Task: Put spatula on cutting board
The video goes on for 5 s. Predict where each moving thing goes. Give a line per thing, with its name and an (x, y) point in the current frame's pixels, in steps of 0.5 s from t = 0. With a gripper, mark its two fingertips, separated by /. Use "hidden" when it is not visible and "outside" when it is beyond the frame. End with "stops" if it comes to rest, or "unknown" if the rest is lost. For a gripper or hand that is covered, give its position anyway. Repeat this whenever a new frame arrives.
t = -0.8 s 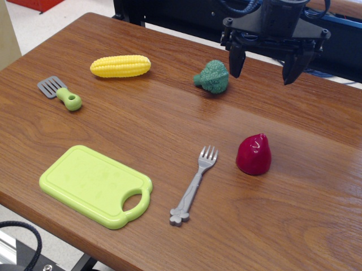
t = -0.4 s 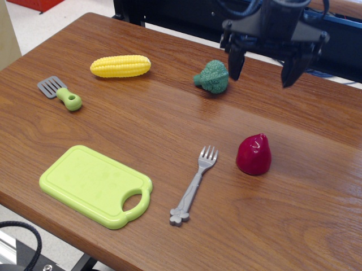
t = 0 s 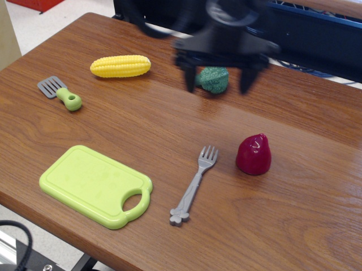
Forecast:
green-handled spatula: (60, 93) (60, 93) (60, 93) (60, 93) (60, 93) (60, 93) (61, 93) (77, 108) (72, 145) (80, 168) (87, 173)
black robot gripper: (191, 92)/(244, 94) (97, 83)/(147, 76) (76, 92)/(120, 81) (62, 102)/(104, 90) (53, 112)/(95, 100) (48, 118)/(86, 108) (58, 115)/(80, 109) (71, 131)/(97, 125) (63, 170)/(91, 166) (67, 191)/(101, 187) (74, 182)/(122, 175)

